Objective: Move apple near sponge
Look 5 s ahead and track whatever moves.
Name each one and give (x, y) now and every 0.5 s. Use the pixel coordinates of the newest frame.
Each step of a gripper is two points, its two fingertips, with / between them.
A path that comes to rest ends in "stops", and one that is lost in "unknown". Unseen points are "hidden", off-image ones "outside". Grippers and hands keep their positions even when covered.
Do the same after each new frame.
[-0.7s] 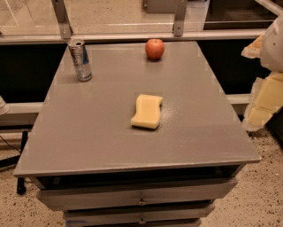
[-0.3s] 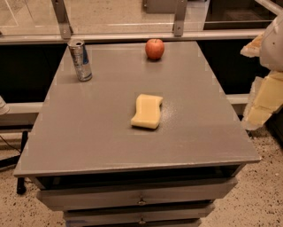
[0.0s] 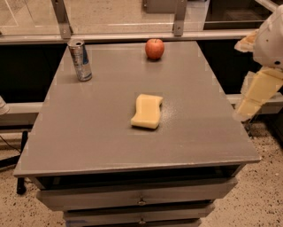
robot gripper with yellow fingers: (238, 118)/(236, 47) (212, 98)/(220, 37) (194, 80)/(210, 31) (185, 69)/(206, 28) (179, 67)/(202, 29) (164, 65)/(189, 33) (155, 63)/(179, 35) (150, 61)/(172, 37) (148, 58)/(167, 37) (149, 54)/(160, 40) (151, 53)/(158, 41)

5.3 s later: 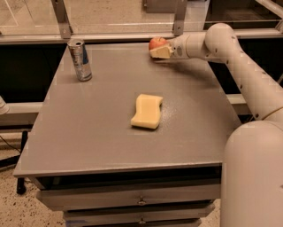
red apple: (158, 47) (159, 46) (159, 47) (165, 62) (173, 79) (177, 91) (174, 97) (169, 100) stops
robot gripper with yellow fingers: (151, 53)/(158, 42) (152, 52)/(160, 41) (153, 54)/(161, 41) (161, 71)/(168, 53) (171, 89)/(175, 69) (176, 101)/(179, 80) (172, 108)/(175, 85) (168, 112)/(171, 88) (165, 111)/(169, 88) (172, 117)/(176, 81) (183, 117)/(187, 73)

